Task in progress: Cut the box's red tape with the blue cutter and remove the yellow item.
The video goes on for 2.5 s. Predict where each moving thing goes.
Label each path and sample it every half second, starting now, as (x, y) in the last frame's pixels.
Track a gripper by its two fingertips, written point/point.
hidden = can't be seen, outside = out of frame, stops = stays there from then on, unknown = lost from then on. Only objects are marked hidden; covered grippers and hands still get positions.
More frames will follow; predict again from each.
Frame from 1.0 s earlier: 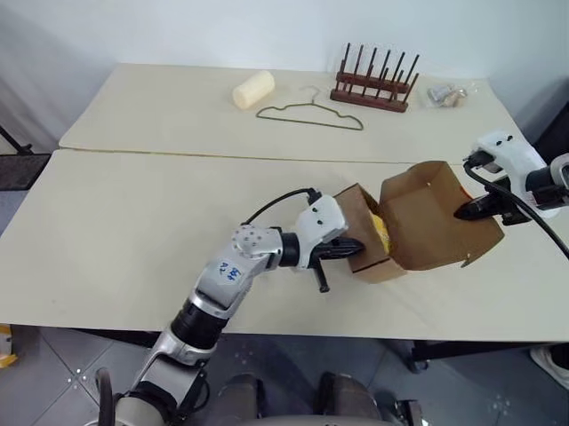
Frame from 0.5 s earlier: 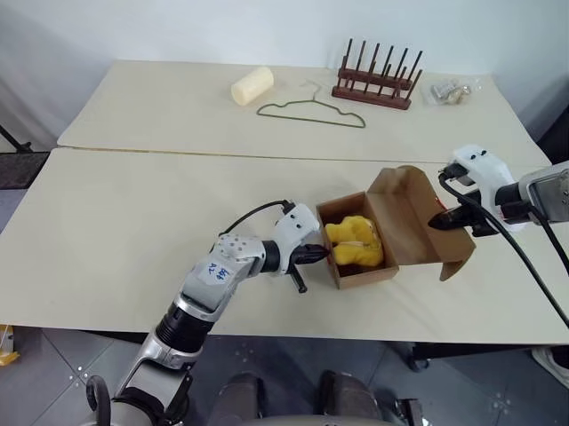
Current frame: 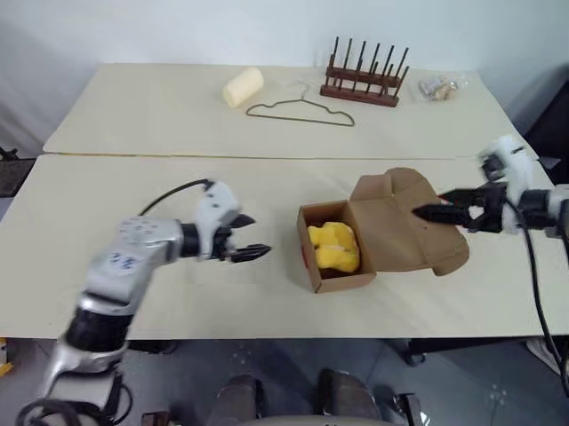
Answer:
brown cardboard box: (379, 233) (379, 233) (379, 233) (381, 233) (361, 218) (340, 205)
yellow plush toy: (335, 247) (335, 247) (335, 247) (339, 246) (324, 176) (252, 151)
left gripper: (271, 248)/(256, 221) (291, 249)/(280, 221) (310, 249)/(303, 222) (327, 256)/(325, 228) (310, 184)/(306, 167) (240, 155)/(236, 152)
right gripper: (412, 211)/(437, 196) (415, 230)/(437, 200) (419, 249)/(437, 203) (421, 264)/(437, 205) (408, 264)/(427, 209) (380, 264)/(400, 211)

